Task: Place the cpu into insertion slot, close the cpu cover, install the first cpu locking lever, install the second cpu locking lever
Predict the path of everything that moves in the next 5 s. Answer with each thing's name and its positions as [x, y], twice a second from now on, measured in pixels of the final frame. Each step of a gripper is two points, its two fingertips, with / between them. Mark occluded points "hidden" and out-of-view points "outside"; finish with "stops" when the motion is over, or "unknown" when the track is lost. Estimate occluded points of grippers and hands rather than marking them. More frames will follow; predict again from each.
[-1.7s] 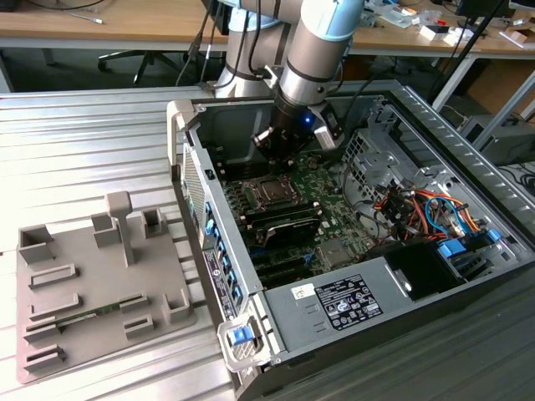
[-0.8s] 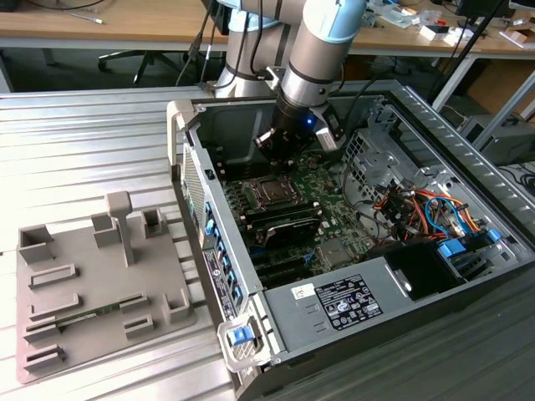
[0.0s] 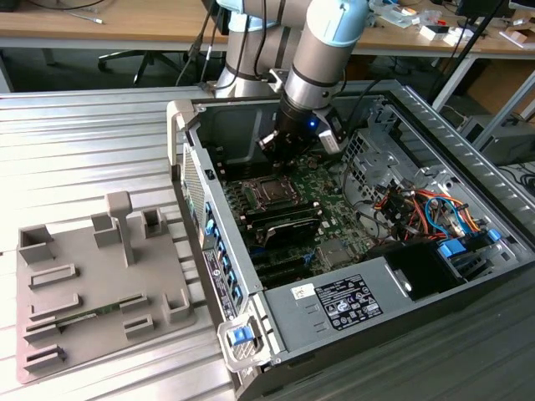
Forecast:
gripper: [280, 168]/[280, 168] [281, 169]/[281, 169] [281, 170]/[281, 170] [283, 162]/[283, 162] [287, 168]/[286, 168] [291, 177]/[291, 177] [295, 175]/[295, 175] [297, 170]/[297, 170] stops

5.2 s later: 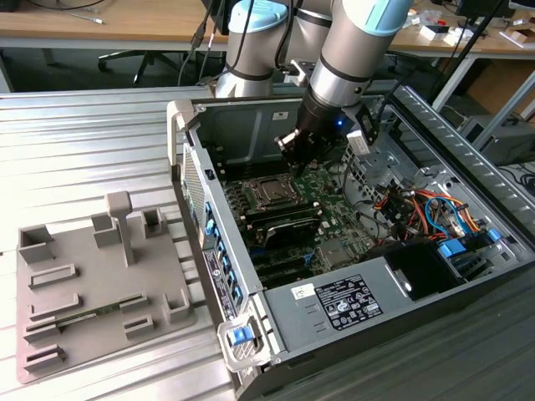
gripper: [298, 170]/[298, 170] [299, 171]/[298, 171] [300, 173]/[299, 173] [300, 174]/[300, 174] [301, 175]/[301, 175] [302, 176]/[301, 176] [302, 177]/[302, 177] [303, 178]/[302, 178] stops

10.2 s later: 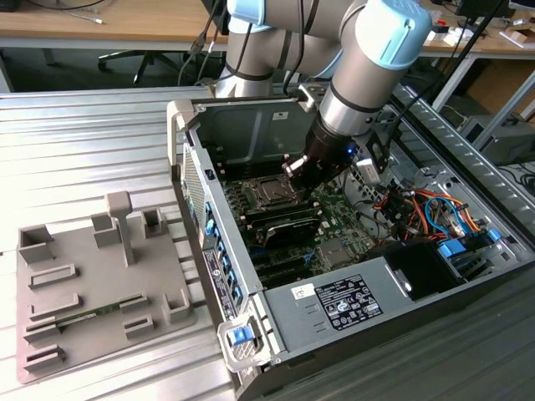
gripper: [305, 192]/[305, 192] [305, 192]/[305, 192] [305, 193]/[305, 193] [305, 193]/[304, 193] [304, 194]/[303, 194] [300, 196]/[300, 196] [297, 196]/[297, 197] [295, 197]/[294, 197] stops

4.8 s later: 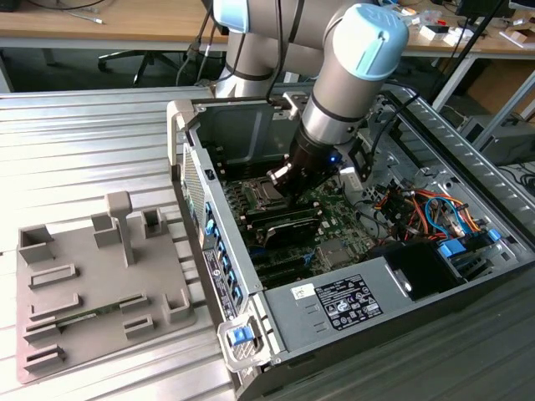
gripper: [292, 198]/[292, 198] [292, 199]/[291, 199] [289, 200]/[289, 200] [287, 200]/[287, 200] [284, 201]/[284, 201] [282, 202]/[281, 202] [280, 203]/[279, 203] [277, 204]/[277, 204] [275, 205]/[275, 205] [272, 205]/[272, 205] [268, 206]/[268, 206]

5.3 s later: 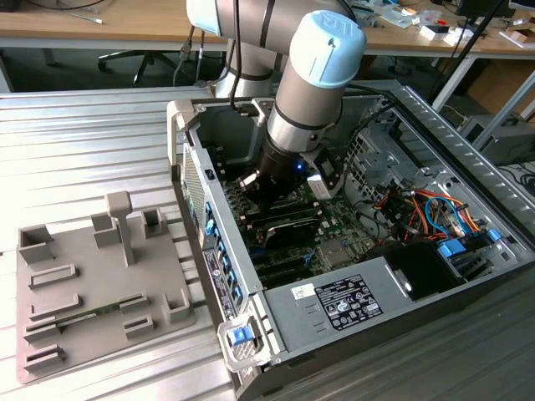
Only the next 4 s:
gripper: [266, 205]/[266, 205] [263, 205]/[262, 205] [261, 205]/[261, 205] [261, 206]/[260, 206] [262, 206]/[261, 206] [264, 203]/[263, 203] [274, 201]/[274, 201] [288, 198]/[287, 198] [291, 192]/[291, 193]

